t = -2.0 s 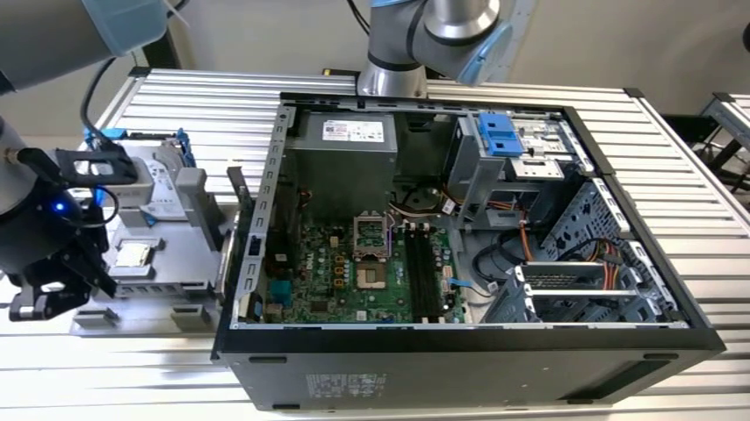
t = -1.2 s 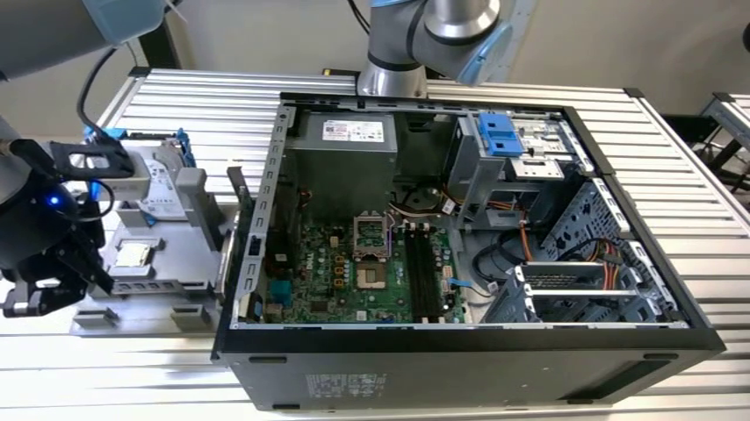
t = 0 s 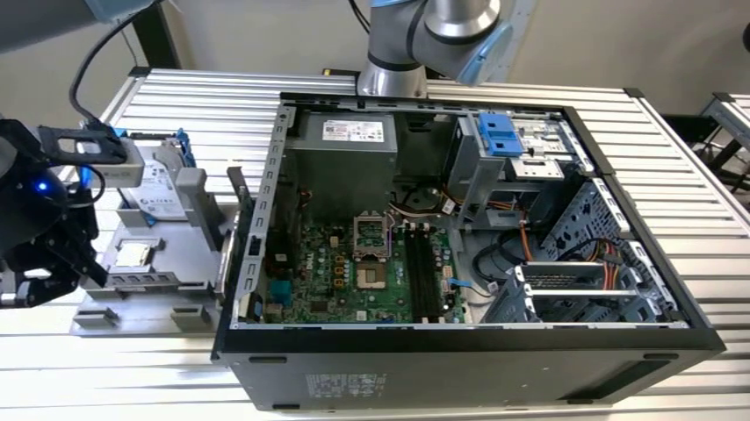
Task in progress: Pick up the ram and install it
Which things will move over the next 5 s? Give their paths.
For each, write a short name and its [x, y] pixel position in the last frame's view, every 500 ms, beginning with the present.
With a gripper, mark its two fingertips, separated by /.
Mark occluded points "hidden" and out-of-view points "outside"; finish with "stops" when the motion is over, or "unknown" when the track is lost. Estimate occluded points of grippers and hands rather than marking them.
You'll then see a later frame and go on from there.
RAM stick: [129, 280] [127, 277] [124, 273] [122, 270] [119, 268] [117, 265] [114, 261] [112, 258] [109, 255] [105, 250] [101, 246]
gripper: [81, 285]/[81, 285] [78, 281]/[78, 281] [74, 277]/[74, 277] [72, 275]/[72, 275] [69, 272]/[69, 272] [66, 269]/[66, 269] [63, 266]/[63, 266] [60, 262]/[60, 262] [56, 258]/[56, 258] [51, 253]/[51, 253] [48, 249]/[48, 249]

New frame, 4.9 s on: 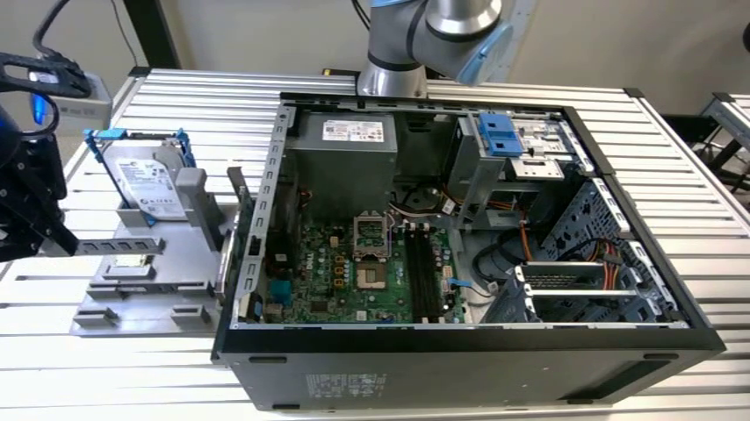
RAM stick: [102, 247] [99, 243] [95, 239] [91, 235] [86, 230] [80, 225] [73, 219] [67, 214] stops
gripper: [48, 250]/[48, 250] [45, 246]/[45, 246] [41, 242]/[41, 242] [37, 238]/[37, 238] [32, 233]/[32, 233] [27, 227]/[27, 227] [21, 221]/[21, 221] [15, 215]/[15, 215] stops

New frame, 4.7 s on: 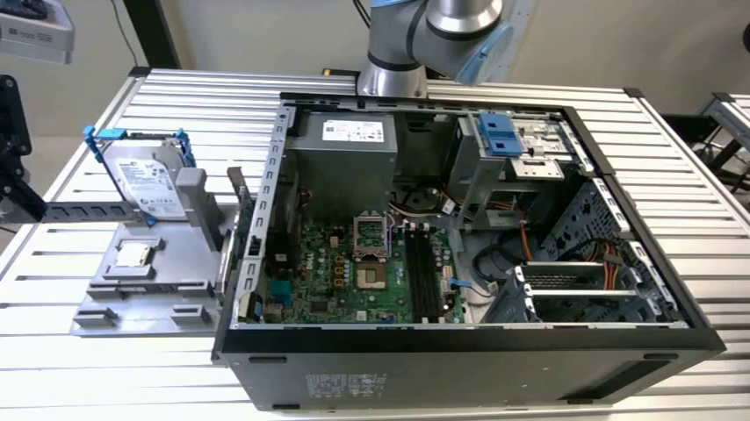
RAM stick: [66, 213] [68, 212] [73, 212] [81, 212] [89, 212] [98, 213] [106, 213] [116, 213] [126, 213] [136, 213] [148, 213]
gripper: [14, 214]/[14, 214] [15, 214]/[15, 214] [23, 214]/[23, 214] [34, 214]/[34, 214] [44, 214]/[44, 214] [56, 214]/[56, 214] [66, 214]/[66, 214] [76, 214]/[76, 214] [87, 214]/[87, 214] [99, 214]/[99, 214] [112, 214]/[112, 214]

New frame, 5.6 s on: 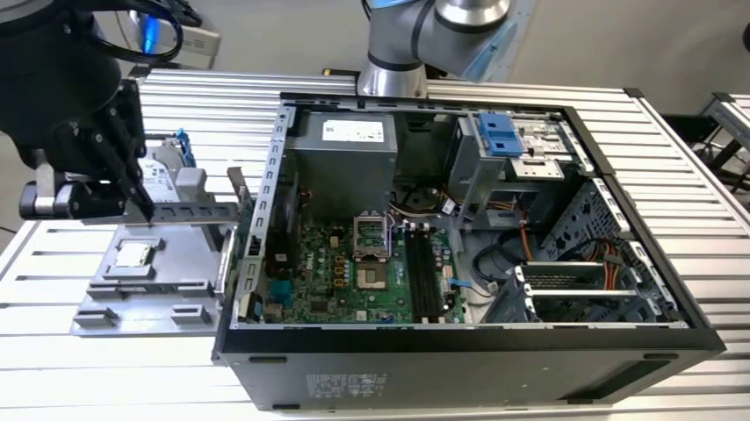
RAM stick: [162, 213] [176, 213] [194, 213] [216, 213] [236, 213] [256, 213] [277, 213] [294, 212] [313, 212] [332, 212] [345, 211]
gripper: [130, 214]/[130, 214] [144, 214]/[144, 214] [166, 214]/[166, 214] [190, 213]/[190, 213] [213, 212]/[213, 212] [235, 212]/[235, 212] [255, 211]/[255, 211] [275, 211]/[275, 211] [295, 210]/[295, 210] [312, 210]/[312, 210] [329, 209]/[329, 209]

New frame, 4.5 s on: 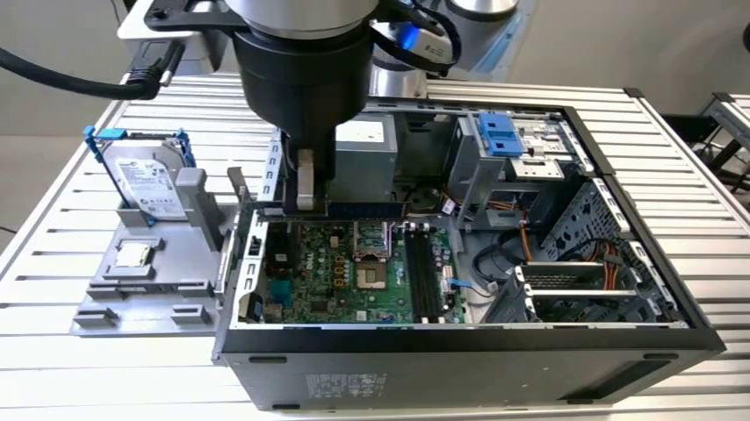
RAM stick: [332, 212] [345, 211] [359, 210] [372, 210] [386, 209] [400, 208] [411, 207] [422, 206] [432, 206] [437, 206] [442, 206]
gripper: [312, 210]/[312, 210] [329, 209]/[329, 209] [345, 209]/[345, 209] [358, 208]/[358, 208] [369, 207]/[369, 207] [382, 205]/[382, 205] [394, 204]/[394, 204] [406, 203]/[406, 203] [416, 202]/[416, 202] [424, 202]/[424, 202] [425, 202]/[425, 202]

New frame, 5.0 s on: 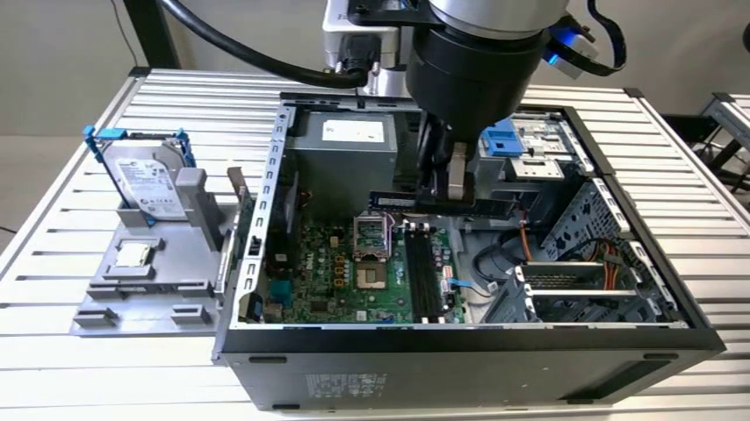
RAM stick: [442, 206] [448, 205] [454, 205] [466, 203] [468, 203] [467, 194] [465, 180] [465, 177] [465, 174] [465, 171] [467, 166]
gripper: [425, 202]/[425, 202] [427, 201]/[427, 201] [436, 200]/[436, 200] [452, 200]/[452, 200] [454, 200]/[454, 200] [452, 190]/[452, 190] [449, 175]/[449, 175] [450, 169]/[450, 169] [450, 169]/[450, 169] [450, 167]/[450, 167] [451, 161]/[451, 161]

